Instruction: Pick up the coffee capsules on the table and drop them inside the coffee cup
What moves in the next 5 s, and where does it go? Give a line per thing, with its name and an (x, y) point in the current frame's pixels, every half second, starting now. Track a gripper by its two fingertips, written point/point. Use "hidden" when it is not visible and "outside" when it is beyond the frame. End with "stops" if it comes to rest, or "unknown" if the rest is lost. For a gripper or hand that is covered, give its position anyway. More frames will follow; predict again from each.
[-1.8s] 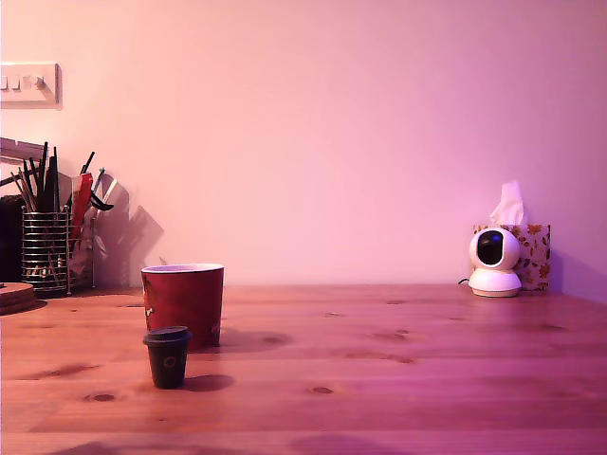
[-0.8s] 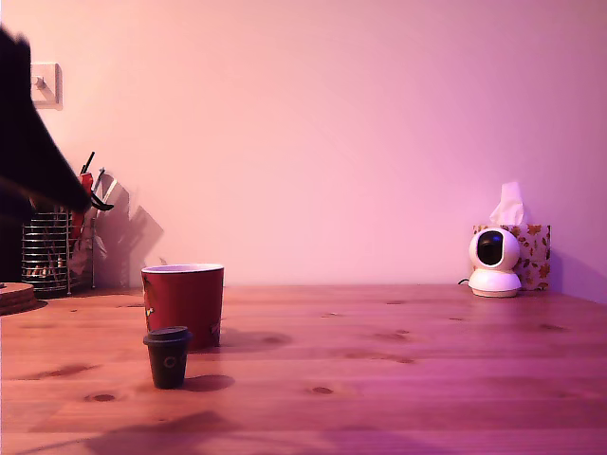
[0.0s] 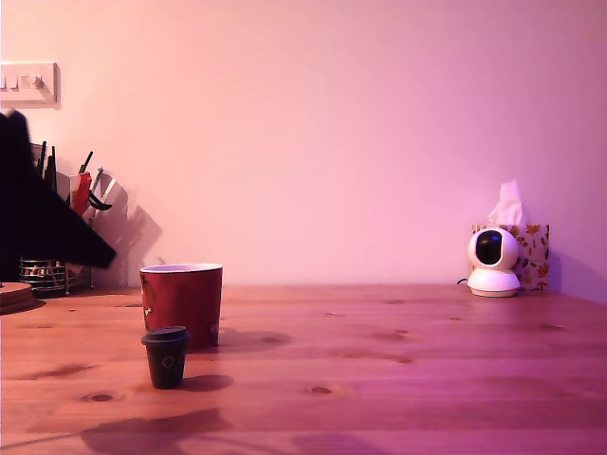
gripper: (67, 252)/(106, 253) (74, 296)/(109, 309) (96, 312)/(125, 323) (107, 341)/(131, 350) (116, 376)/(139, 388) (134, 373)/(158, 385) (158, 367)/(182, 380) (186, 359)/(210, 373) (184, 368)/(208, 381) (186, 370)/(209, 382) (189, 373)/(203, 380)

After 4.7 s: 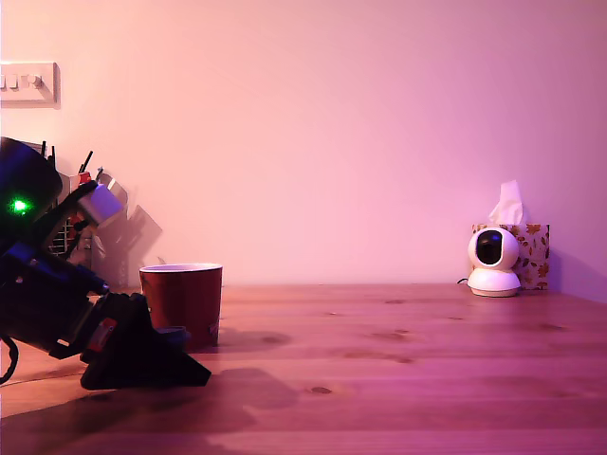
small dark coffee capsule: (167, 357) (172, 358) (172, 358) (172, 313) (168, 270) (164, 227) (160, 184) (173, 191) (186, 197) (181, 218) (176, 240)
gripper: (186, 370)/(208, 382) (192, 374)/(200, 378) (193, 374)/(200, 378) (194, 357)/(202, 356) (187, 269)/(195, 265) (184, 217)/(194, 212) (171, 206)/(184, 202) (188, 206)/(201, 201) (192, 225)/(206, 222) (172, 279)/(186, 277) (170, 275)/(185, 274)

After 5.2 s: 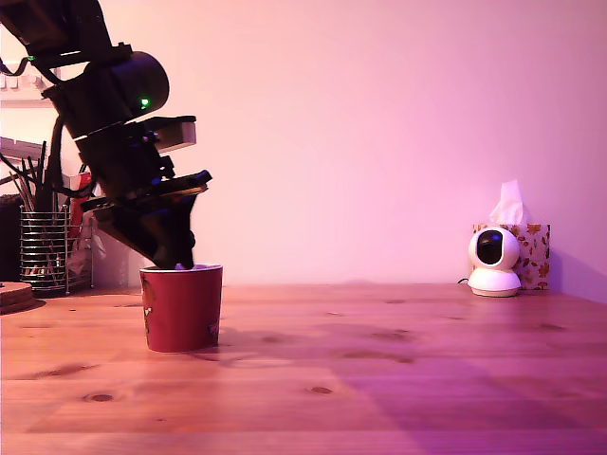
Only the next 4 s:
gripper: (175, 271)/(192, 270) (174, 265)/(214, 261) (172, 269)/(206, 265) (183, 213)/(185, 213) (171, 162)/(171, 162) (121, 107)/(121, 107) (48, 85)/(48, 85) outside unknown

